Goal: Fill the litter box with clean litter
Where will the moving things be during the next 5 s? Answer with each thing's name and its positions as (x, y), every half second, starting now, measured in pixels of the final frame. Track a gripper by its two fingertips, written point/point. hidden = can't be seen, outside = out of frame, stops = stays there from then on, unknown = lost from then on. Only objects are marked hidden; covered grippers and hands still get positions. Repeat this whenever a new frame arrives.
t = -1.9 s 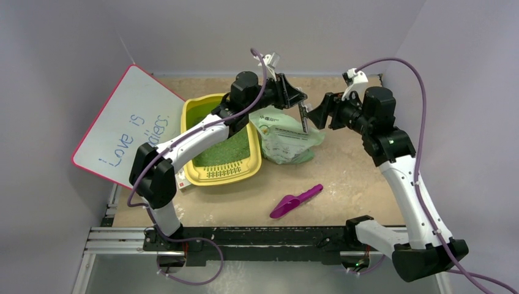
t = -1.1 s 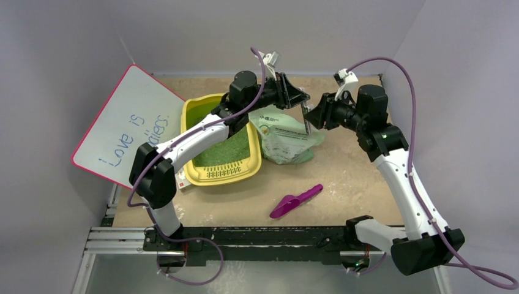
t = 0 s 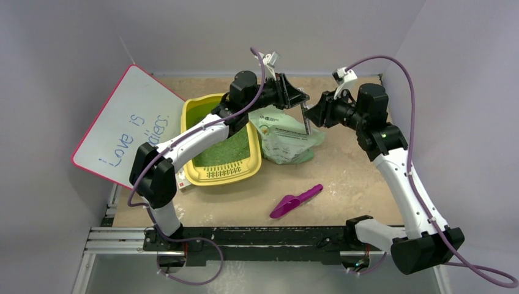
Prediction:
robot's left gripper: (306, 96)/(309, 96) (306, 96)/(309, 97) (288, 96)/(300, 100) (276, 106)/(286, 124) (292, 84)/(301, 90) (305, 89)/(311, 90) (308, 93)/(310, 93) stops
robot's right gripper: (306, 112)/(312, 109) (307, 111)/(311, 110) (312, 111)/(317, 109) (316, 111)/(321, 108) (314, 112)/(318, 108) (312, 109)/(316, 106) (308, 111)/(319, 104) (304, 116)/(316, 109) (307, 115)/(320, 108) stops

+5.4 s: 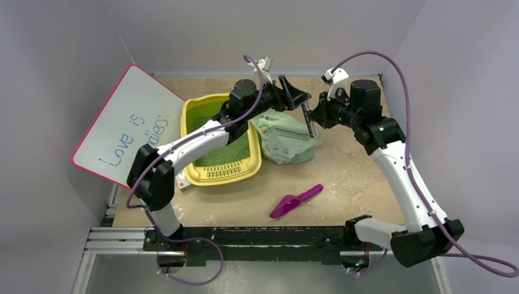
long grey bag clip: (308, 116) (313, 116) (315, 124) (312, 128) (310, 129) (309, 130) (307, 132) stops
robot's left gripper: (297, 94)/(309, 95) (272, 111)/(280, 129) (273, 119)/(275, 140) (277, 123)/(277, 129) (275, 128)/(275, 130) (276, 128)/(276, 129) (276, 127)/(276, 128) stops
robot's right gripper: (311, 113)/(312, 113) (318, 108)/(319, 107) (318, 122)/(318, 121) (312, 128)/(312, 127) (313, 127)/(313, 126) (312, 127)/(312, 126) (310, 129)/(310, 128) (309, 132)/(310, 131) (310, 131)/(310, 130) (308, 131)/(309, 127) (305, 133)/(307, 122)

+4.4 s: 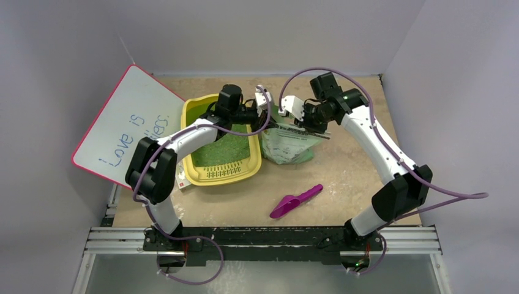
robot's left gripper: (278, 125)/(279, 126) (279, 124)/(279, 125) (279, 124)/(279, 125) (279, 124)/(279, 125) (280, 123)/(280, 123) (284, 118)/(284, 118) (284, 117)/(284, 117) (282, 112)/(284, 116) (271, 96)/(279, 108) (230, 88)/(250, 90) (143, 106)/(164, 91)
robot's right gripper: (308, 130)/(309, 127) (305, 133)/(307, 121) (312, 134)/(315, 123) (309, 131)/(311, 126) (306, 128)/(307, 123) (302, 127)/(302, 122) (301, 131)/(303, 119) (300, 129)/(305, 113) (304, 117)/(322, 94) (340, 97)/(367, 99) (355, 104)/(379, 110)

